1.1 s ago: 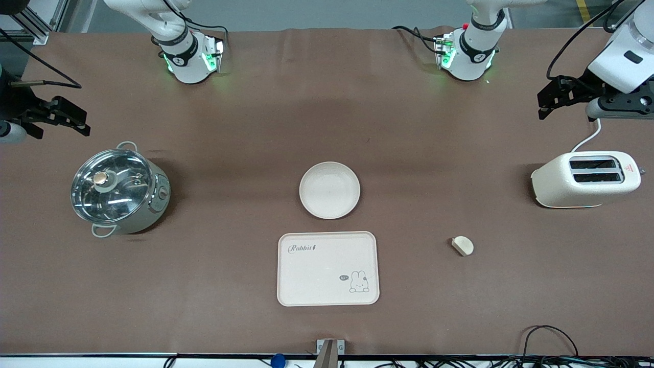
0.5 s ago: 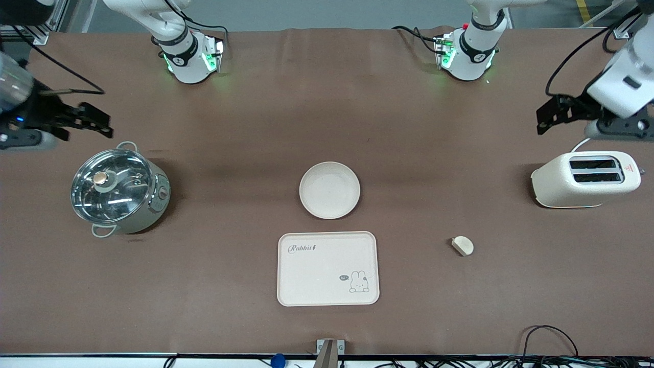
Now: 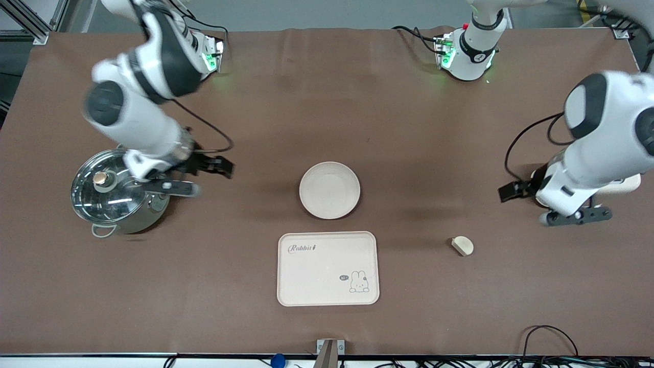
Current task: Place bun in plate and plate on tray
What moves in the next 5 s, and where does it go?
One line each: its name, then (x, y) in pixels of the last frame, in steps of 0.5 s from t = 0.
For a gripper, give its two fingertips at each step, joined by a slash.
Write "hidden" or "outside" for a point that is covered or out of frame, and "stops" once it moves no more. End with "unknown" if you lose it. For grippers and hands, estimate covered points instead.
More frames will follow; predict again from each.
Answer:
small pale bun: (462, 245) (462, 245) hidden hidden hidden hidden hidden (344, 208) (335, 257) (335, 269) (336, 277)
round cream plate: (329, 190) (329, 190) (329, 190) (329, 190) (329, 190) (329, 190) (329, 190) (330, 208) (323, 251) (323, 264) (324, 273)
robot's left gripper: (504, 198)/(539, 194) (460, 234)/(487, 224) (454, 250)/(475, 239) (457, 250)/(465, 246) (388, 223)/(394, 221) (337, 189)/(344, 187) (331, 196)/(350, 189) (378, 227)/(408, 216) (482, 222)/(520, 215) (523, 180)/(567, 177) (551, 129)/(597, 128)
robot's right gripper: (196, 172)/(228, 175) (270, 172)/(297, 175) (289, 177)/(313, 181) (292, 183)/(311, 186) (294, 184)/(311, 187) (294, 185)/(310, 188) (298, 188)/(309, 189) (306, 199)/(307, 199) (293, 242)/(294, 242) (297, 259)/(299, 259) (278, 254)/(293, 262)

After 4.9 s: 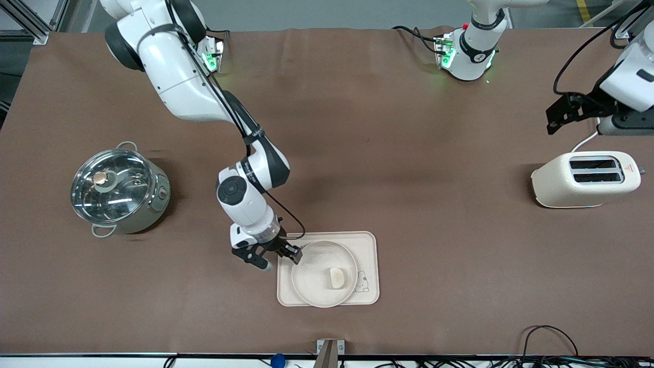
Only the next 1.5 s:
robot's right gripper: (283, 256)/(296, 262) (190, 228)/(217, 238) (67, 174)/(101, 177) (13, 126)/(55, 130)

